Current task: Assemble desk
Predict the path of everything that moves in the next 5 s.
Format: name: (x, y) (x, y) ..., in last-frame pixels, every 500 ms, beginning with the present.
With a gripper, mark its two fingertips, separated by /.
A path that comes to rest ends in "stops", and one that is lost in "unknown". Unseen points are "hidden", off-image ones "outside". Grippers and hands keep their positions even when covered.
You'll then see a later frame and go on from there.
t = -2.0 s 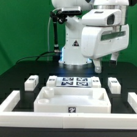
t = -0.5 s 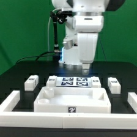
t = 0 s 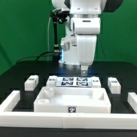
white square tabletop: (73, 101) (73, 101) (72, 101) (72, 101) (73, 102) (82, 104) (99, 107) stops
gripper: (83, 75)/(82, 68) (73, 90)/(73, 82) (72, 95)/(73, 90) (72, 92)/(72, 92) (72, 92)/(72, 92) (83, 97)/(83, 96) (95, 97)/(94, 96) (94, 99)/(94, 95) (95, 102)/(93, 93) (95, 102)/(93, 92) (97, 92)/(98, 83)

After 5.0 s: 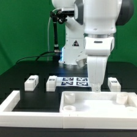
white table leg with tags: (114, 85) (114, 85) (114, 85) (114, 85) (114, 85) (114, 85) (114, 85) (114, 85) (114, 85) (116, 85) (116, 81)
gripper: (97, 92)/(98, 83) (103, 86)/(111, 78) (104, 84)/(119, 79) (109, 82)/(129, 81) (112, 81)/(132, 80) (112, 82)/(131, 81) (111, 83)/(129, 83) (109, 86)/(127, 86) (108, 88)/(125, 87) (113, 88)/(120, 87) (113, 86)/(121, 86)

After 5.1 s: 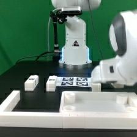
white table leg with tags: (116, 80) (116, 65) (122, 72) (127, 64) (131, 67) (135, 72) (133, 79) (133, 85) (134, 87) (134, 88) (133, 90)
gripper: (113, 81)/(121, 80) (112, 67)/(121, 66) (119, 71)/(128, 70) (125, 59)/(135, 58) (124, 58)/(135, 57) (132, 57)/outside (127, 67)/(136, 67) (129, 72)/outside (131, 73)/outside (130, 74)/outside (129, 78)/outside

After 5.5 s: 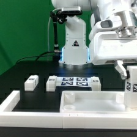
gripper: (127, 78)/outside (123, 78)/outside (122, 78)/outside (120, 69)/outside (127, 73)/outside (125, 78)/outside (128, 77)/outside (128, 77)/outside (135, 76)/outside (126, 76)/outside (122, 79)/outside

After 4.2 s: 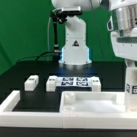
gripper: (134, 76)/outside (124, 78)/outside (121, 80)/outside (126, 80)/outside (127, 80)/outside (132, 80)/outside (129, 79)/outside (123, 78)/outside (122, 83)/outside (127, 81)/outside (128, 80)/outside

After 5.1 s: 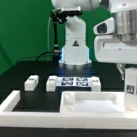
gripper: (129, 80)/outside (134, 79)/outside (127, 79)/outside (123, 82)/outside (120, 82)/outside (123, 83)/outside (124, 82)/(136, 81) (128, 81)/(136, 83) (135, 80)/outside (126, 78)/outside (122, 80)/outside

